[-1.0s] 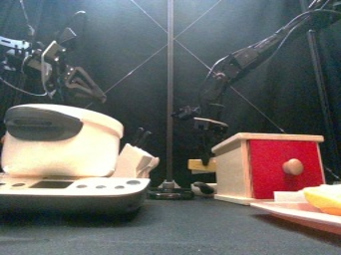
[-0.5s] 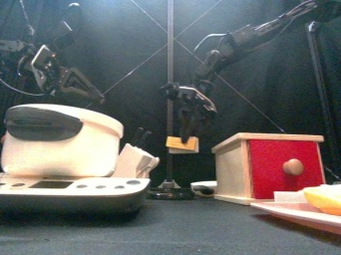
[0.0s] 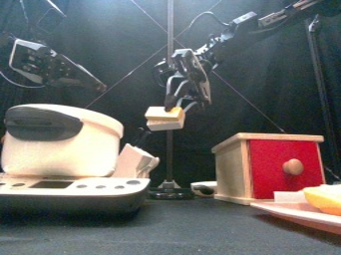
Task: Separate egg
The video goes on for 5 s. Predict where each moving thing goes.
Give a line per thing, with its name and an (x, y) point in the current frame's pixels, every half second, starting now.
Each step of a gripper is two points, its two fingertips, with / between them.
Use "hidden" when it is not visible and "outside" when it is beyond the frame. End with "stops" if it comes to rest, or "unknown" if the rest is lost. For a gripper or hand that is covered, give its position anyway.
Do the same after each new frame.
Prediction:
yellow toy egg block: (165, 113) (162, 96) (162, 96) (162, 98) (162, 99) (160, 99) (159, 100) (157, 76) (155, 53) (155, 51) (155, 48)
white toy egg block: (166, 123) (162, 108) (162, 109) (162, 111) (160, 111) (158, 110) (156, 110) (155, 85) (154, 60) (154, 58) (153, 56)
left gripper: (106, 87)/(103, 90) (125, 76)/(129, 73) (142, 83)/(125, 86) (149, 95)/(146, 90) (149, 97)/(151, 90) (148, 95)/(151, 91) (148, 94)/(151, 92) (146, 69)/(147, 71) (144, 45)/(143, 50) (144, 43)/(142, 48) (143, 41)/(142, 46)
right gripper: (168, 111)/(175, 112) (167, 92)/(174, 96) (166, 92)/(174, 96) (166, 93)/(174, 98) (170, 95)/(176, 104) (174, 96)/(180, 111) (178, 98)/(183, 118) (181, 83)/(184, 101) (183, 68)/(184, 85) (173, 58)/(174, 77) (164, 48)/(164, 70)

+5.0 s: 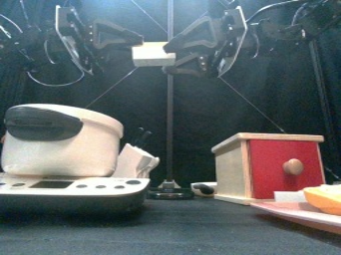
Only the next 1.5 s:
right gripper: (164, 48)/(164, 70) (157, 47)/(158, 68) (155, 49)/(156, 65) (155, 52)/(156, 62)

